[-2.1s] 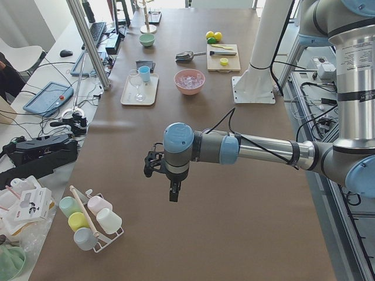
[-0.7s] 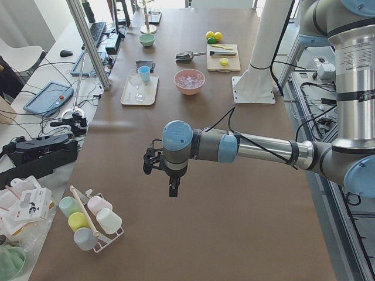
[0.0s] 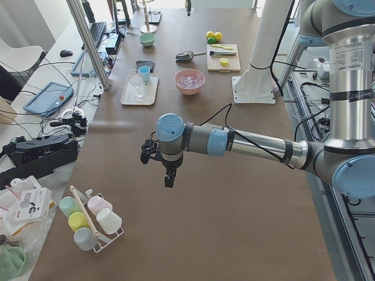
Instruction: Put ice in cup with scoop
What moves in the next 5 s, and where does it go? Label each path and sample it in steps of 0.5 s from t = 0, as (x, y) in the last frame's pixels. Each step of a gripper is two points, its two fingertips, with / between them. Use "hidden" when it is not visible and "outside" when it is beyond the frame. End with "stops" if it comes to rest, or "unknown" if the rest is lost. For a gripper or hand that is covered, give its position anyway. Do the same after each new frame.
robot's left gripper: (171, 184)/(176, 165) (168, 179)/(174, 160) (163, 164)/(172, 148) (165, 150)/(178, 138) (166, 140)/(180, 132) (171, 132)/(186, 126) (174, 119)/(189, 115) (181, 111)/(196, 109) (187, 108)/(201, 106) (189, 105)/(203, 104) (192, 105)/(206, 104)
robot's right gripper: (190, 13)/(189, 9) (188, 24)/(187, 20) (190, 32)/(190, 26) (193, 43)/(193, 38) (198, 51)/(197, 46) (202, 55)/(201, 49) (204, 55)/(203, 49) (204, 55)/(204, 49) (203, 57)/(203, 51) stops

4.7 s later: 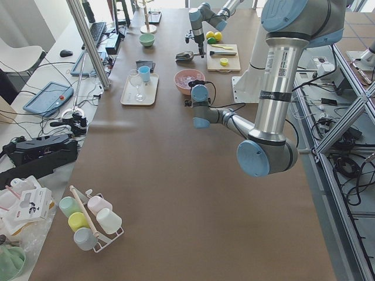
metal scoop: (187, 56) (188, 55) (188, 54) (188, 53) (183, 45) (178, 37) (184, 41) (191, 44) (196, 49) (199, 54) (199, 57)
robot's right gripper: (203, 56)/(203, 52) (203, 56)/(203, 53) (203, 56)/(203, 54) (204, 53)/(204, 52) (199, 43)/(198, 42) (194, 33)/(193, 32) (197, 29)/(195, 28) (206, 29)/(204, 28) (212, 32)/(209, 30) (214, 35)/(212, 34) (213, 37)/(211, 36)

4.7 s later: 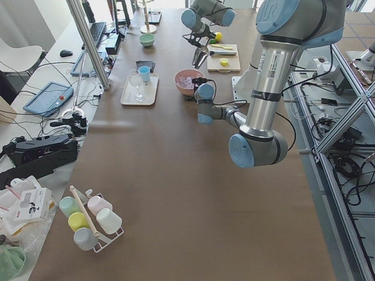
metal scoop: (200, 56) (199, 58) (197, 61) (196, 63) (195, 66) (194, 69) stops
robot's right gripper: (214, 36)/(212, 35) (212, 38)/(210, 37) (210, 41)/(207, 39) (208, 42)/(206, 40) (207, 45)/(204, 44) (205, 49)/(203, 48) (205, 53)/(202, 52) (204, 55)/(201, 54) (203, 56)/(200, 55) stops

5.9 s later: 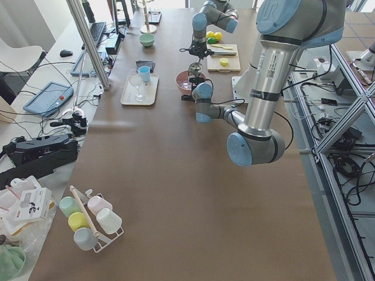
metal scoop: (196, 70) (197, 68) (197, 65) (188, 59) (178, 53) (177, 52) (176, 52) (174, 52) (170, 54) (163, 55) (157, 58)
robot's left gripper: (185, 99)/(198, 99) (185, 99)/(198, 99) (185, 99)/(198, 99) (185, 99)/(198, 99) (183, 99)/(196, 99) (177, 102)/(191, 102) (173, 107)/(187, 106) (166, 121)/(181, 118) (162, 143)/(176, 135) (158, 162)/(170, 150) (163, 178)/(173, 163)
robot's right gripper: (203, 58)/(200, 57) (204, 57)/(201, 56) (206, 57)/(203, 56) (203, 54)/(200, 53) (196, 50)/(195, 49) (192, 50)/(191, 48) (192, 51)/(191, 49) (194, 52)/(193, 51) (191, 52)/(191, 50) (181, 52)/(181, 50) (174, 54)/(175, 53)

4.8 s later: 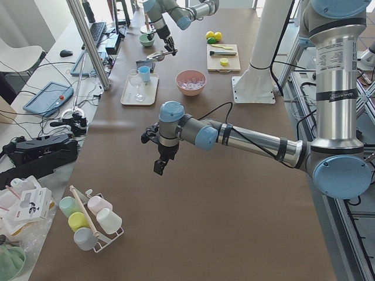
metal scoop: (158, 56) (156, 61) (155, 59) (155, 59) (155, 58) (165, 51) (175, 45) (184, 49) (186, 50) stops
robot's left gripper: (160, 174)/(171, 160) (167, 186)/(175, 169) (174, 200)/(178, 180) (178, 208)/(181, 187) (179, 217)/(180, 194) stops
robot's right gripper: (175, 53)/(176, 52) (174, 55)/(175, 54) (172, 53)/(173, 52) (171, 52)/(172, 51) (172, 52)/(173, 50) (179, 46)/(180, 45) (192, 43)/(192, 41) (201, 45)/(201, 44) (203, 49)/(203, 47) (203, 51)/(202, 49) (201, 52)/(201, 50)

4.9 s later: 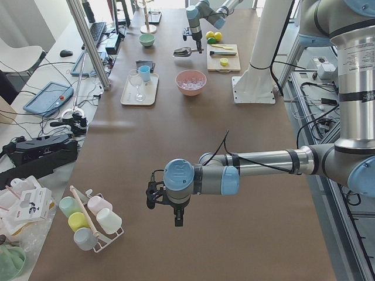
robot's right gripper: (201, 52)/(201, 50) (201, 53)/(201, 51) (199, 56)/(199, 54) (199, 57)/(199, 52) (199, 57)/(199, 51) (199, 55)/(199, 48) (197, 50)/(197, 44) (196, 41)/(195, 34) (194, 24)/(193, 17) (195, 7)/(194, 1) (197, 3)/outside

